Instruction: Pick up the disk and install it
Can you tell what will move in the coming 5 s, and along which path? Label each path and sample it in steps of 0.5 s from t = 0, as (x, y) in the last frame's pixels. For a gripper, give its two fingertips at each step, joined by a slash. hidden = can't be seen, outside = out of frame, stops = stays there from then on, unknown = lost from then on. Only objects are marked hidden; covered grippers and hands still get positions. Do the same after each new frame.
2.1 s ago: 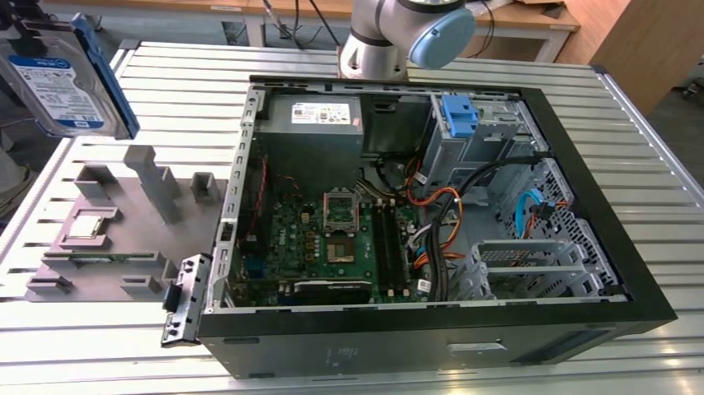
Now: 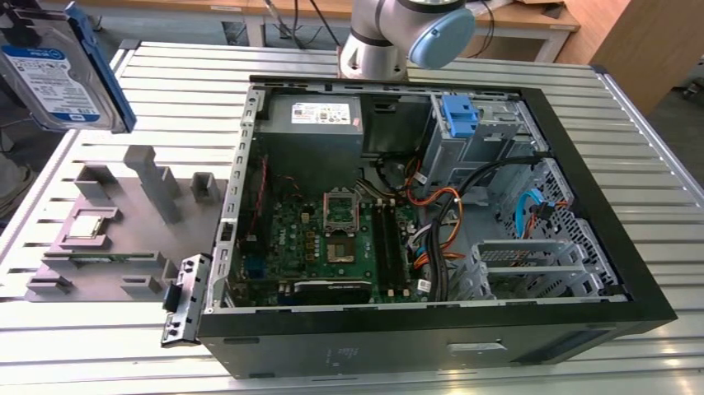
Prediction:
hard disk in blue caddy: (59, 72) (58, 69) (56, 66) (54, 63) (52, 60) (50, 56) (48, 53) (46, 50) stops
gripper: (45, 41)/(33, 56) (43, 37)/(31, 52) (41, 34)/(28, 48) (39, 30)/(26, 45) (36, 26)/(23, 41) (34, 22)/(20, 37) (31, 18)/(18, 33) (28, 13)/(14, 28) (25, 9)/(11, 23) stops

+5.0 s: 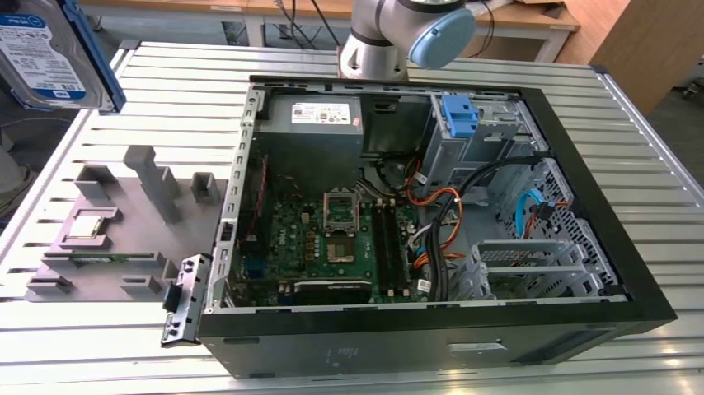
hard disk in blue caddy: (44, 45) (48, 45) (52, 45) (58, 45) (65, 46) (72, 46) (79, 46) (86, 47) (93, 47) (99, 47) (106, 47)
gripper: (25, 8)/(11, 23) (28, 8)/(15, 23) (35, 9)/(21, 23) (42, 9)/(29, 23) (51, 9)/(38, 24) (59, 9)/(47, 24) (67, 10)/(55, 24) (74, 10)/(63, 24) (82, 10)/(71, 24) (89, 10)/(78, 25) (96, 11)/(85, 25)

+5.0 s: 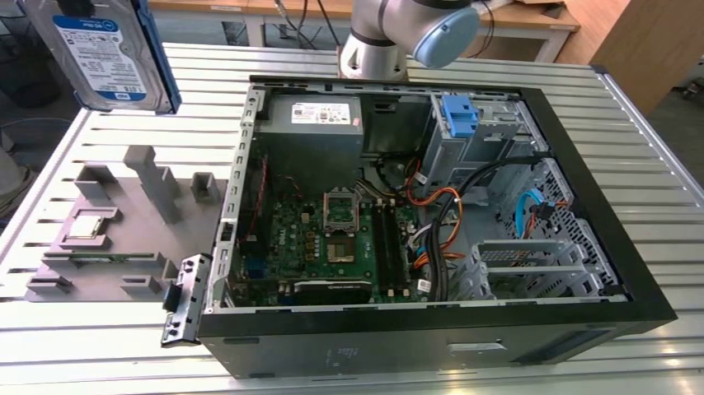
hard disk in blue caddy: (106, 47) (113, 48) (120, 48) (127, 48) (136, 49) (145, 49) (154, 49) stops
gripper: (96, 11)/(85, 25) (103, 11)/(93, 25) (111, 11)/(101, 25) (118, 11)/(109, 26) (126, 12)/(117, 26) (135, 12)/(127, 26) (147, 12)/(138, 26) stops

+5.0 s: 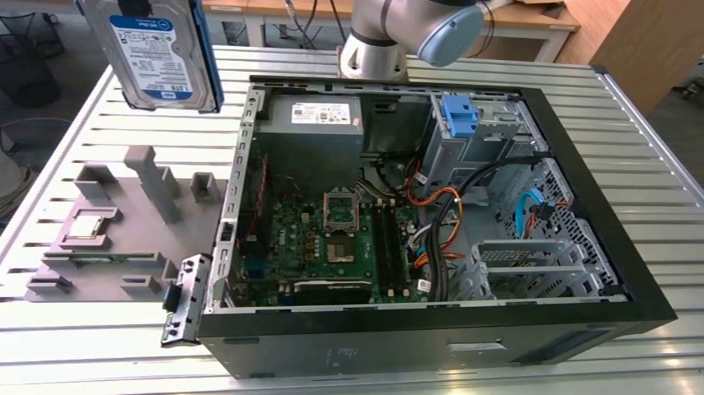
hard disk in blue caddy: (155, 46) (155, 43) (160, 43) (169, 43) (180, 44) (192, 45) (205, 46) (220, 47) (234, 48) (249, 49) (264, 51)
gripper: (149, 9)/(140, 23) (148, 5)/(139, 19) (152, 5)/(144, 19) (164, 6)/(156, 20) (176, 6)/(169, 20) (189, 7)/(182, 21) (203, 8)/(197, 22) (219, 9)/(214, 23) (235, 10)/(230, 24) (251, 11)/(246, 25) (266, 12)/(262, 26)

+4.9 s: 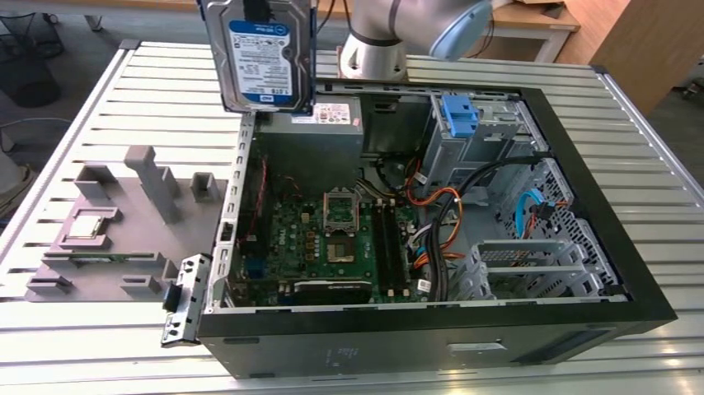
hard disk in blue caddy: (261, 50) (275, 51) (290, 52) (305, 54) (321, 55) (337, 56) (352, 57) (367, 58) (381, 59) (391, 60) (396, 61)
gripper: (263, 12)/(259, 26) (278, 13)/(275, 27) (294, 14)/(291, 28) (309, 15)/(307, 29) (325, 16)/(324, 30) (341, 17)/(341, 32) (357, 18)/(357, 32) (372, 19)/(372, 33) (386, 20)/(388, 34) (397, 20)/(399, 34) (402, 21)/(404, 35)

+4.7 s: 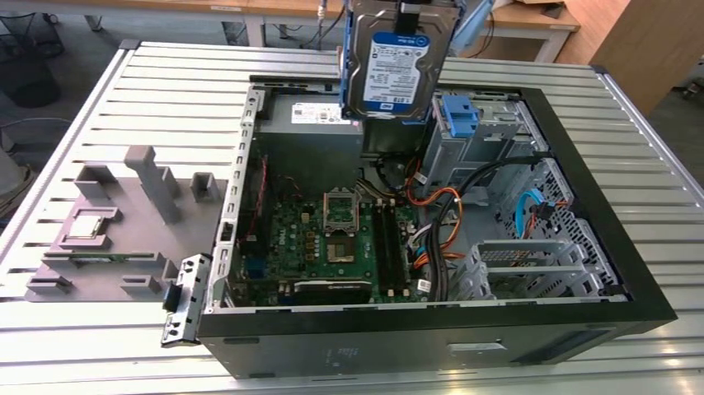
hard disk in blue caddy: (395, 60) (397, 61) (399, 64) (400, 67) (402, 72) (403, 77) (405, 83) (407, 89) (408, 95) (410, 103) (411, 109)
gripper: (400, 20)/(402, 34) (402, 21)/(404, 35) (403, 24)/(405, 38) (404, 28)/(407, 42) (406, 32)/(408, 47) (407, 37)/(410, 53) (409, 42)/(411, 58) (411, 48)/(413, 65) (412, 54)/(415, 71) (414, 60)/(417, 77) (416, 66)/(419, 84)

